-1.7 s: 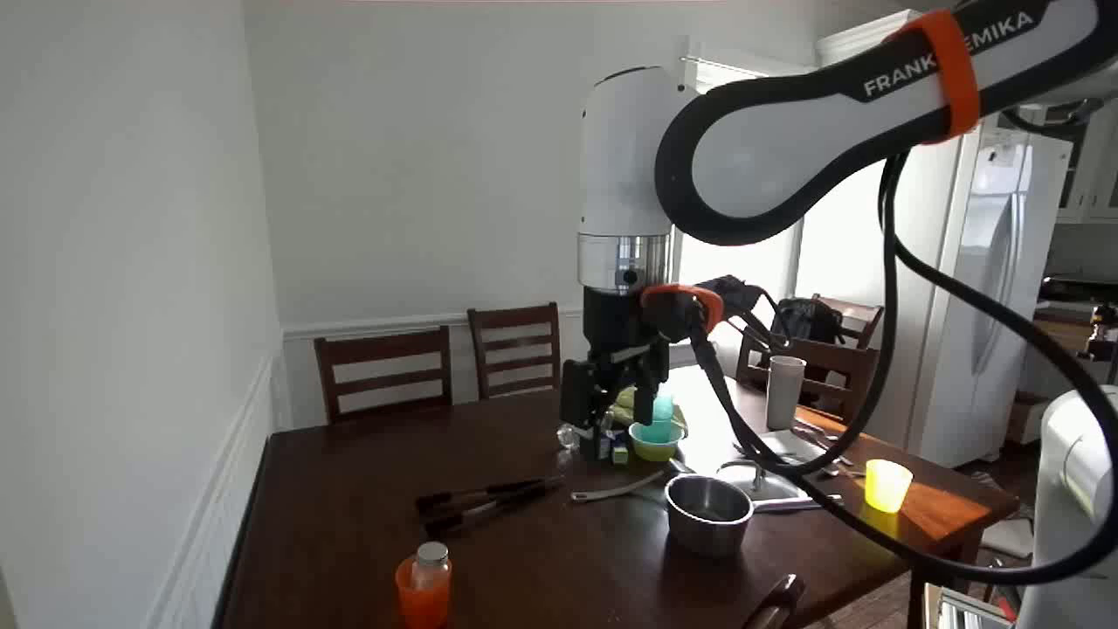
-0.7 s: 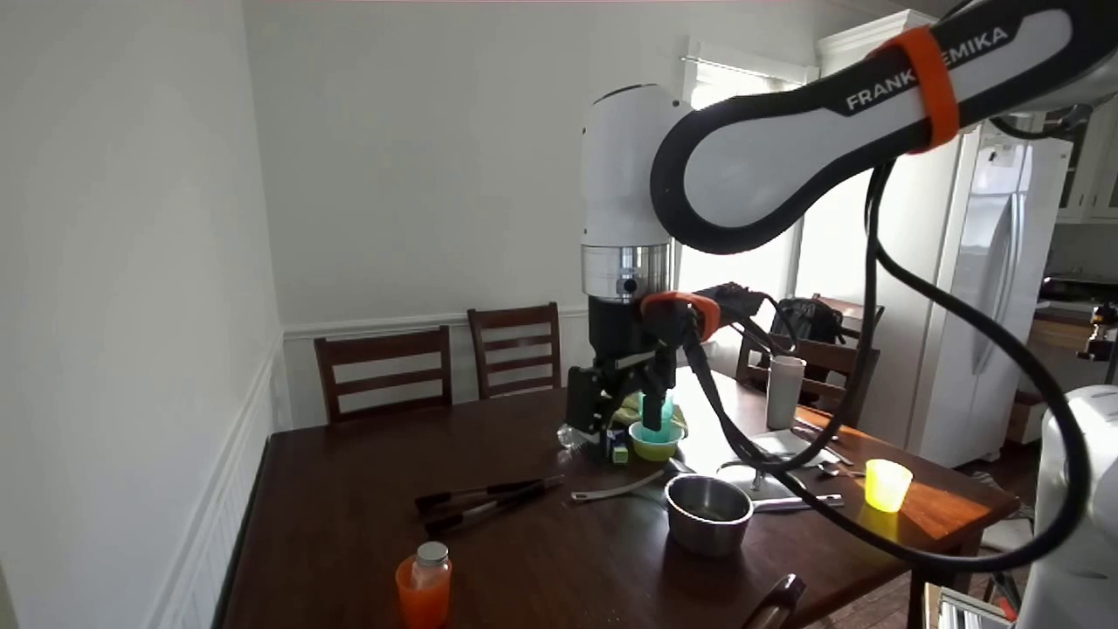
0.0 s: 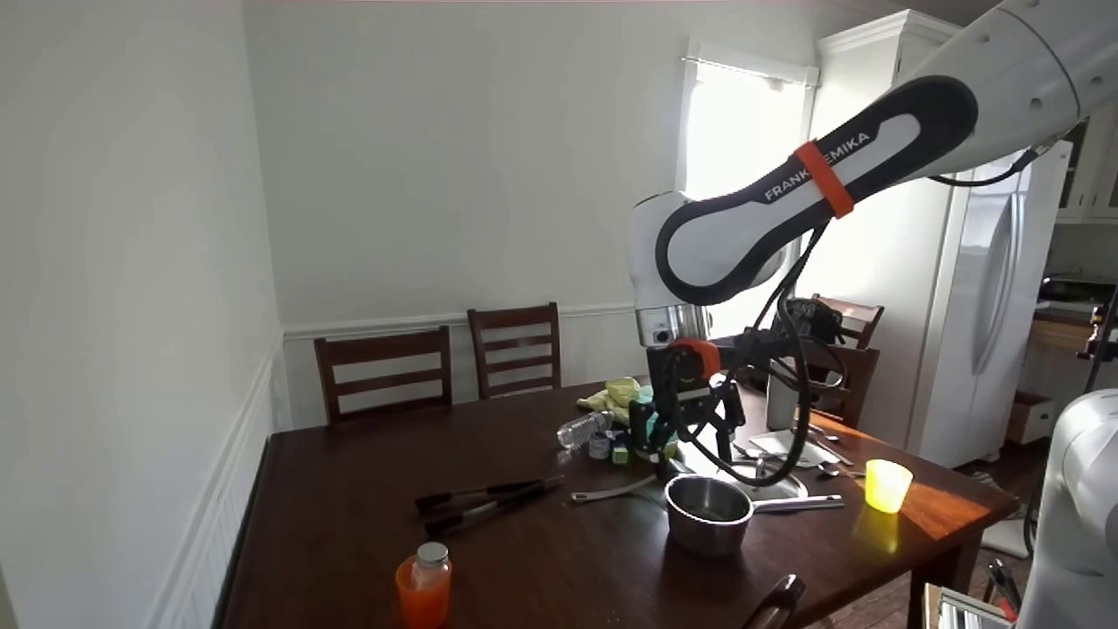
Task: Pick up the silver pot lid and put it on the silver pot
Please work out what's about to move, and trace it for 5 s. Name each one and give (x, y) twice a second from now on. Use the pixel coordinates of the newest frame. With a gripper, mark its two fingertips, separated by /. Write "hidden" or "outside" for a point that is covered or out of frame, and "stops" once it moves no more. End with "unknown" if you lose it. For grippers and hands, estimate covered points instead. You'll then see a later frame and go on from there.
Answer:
gripper: (721, 458)/(663, 474) (749, 477)/(686, 486) (750, 477)/(686, 487) (774, 489)/(714, 493) (772, 475)/(720, 469) (794, 466)/(746, 456) (797, 468)/(749, 458) (808, 458)/(761, 450) (793, 462)/(749, 454) (781, 468)/(740, 459) (770, 472)/(745, 467)

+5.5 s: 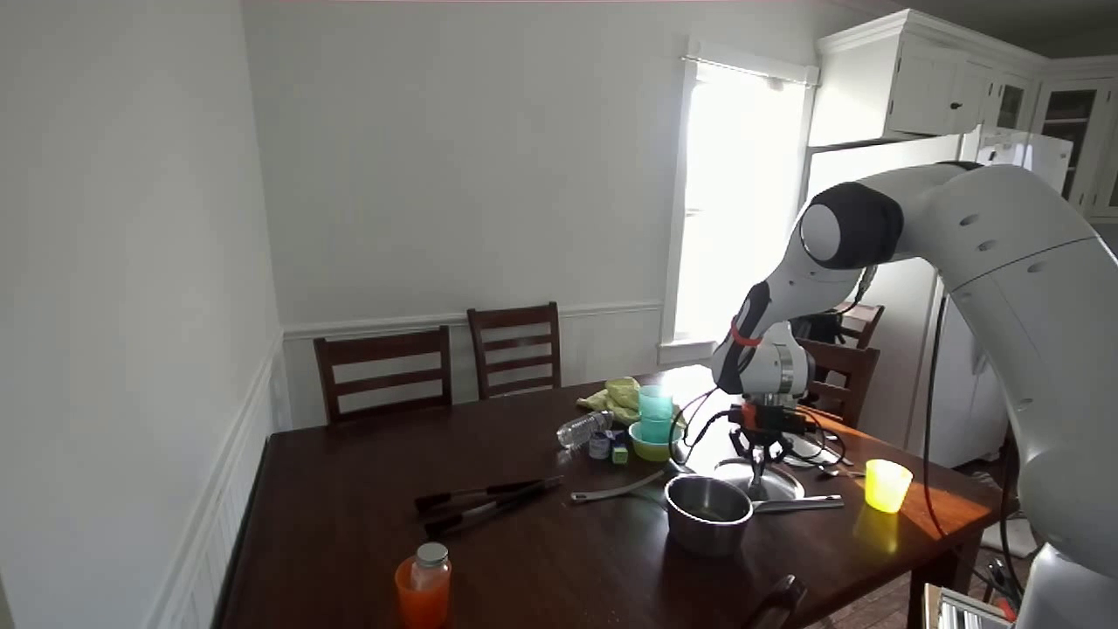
silver pot lid: (758, 482) (749, 460) (739, 435) (718, 440) (708, 463) (705, 482) (705, 490) stops
gripper: (761, 474)/(755, 472) (758, 452)/(753, 451) (744, 425)/(740, 424) (718, 425)/(714, 424) (710, 454)/(705, 454) (708, 471)/(703, 471) (708, 480)/(703, 480) (709, 484)/(704, 484) (719, 485)/(695, 483) (732, 475)/(686, 471) (744, 433)/(697, 426)

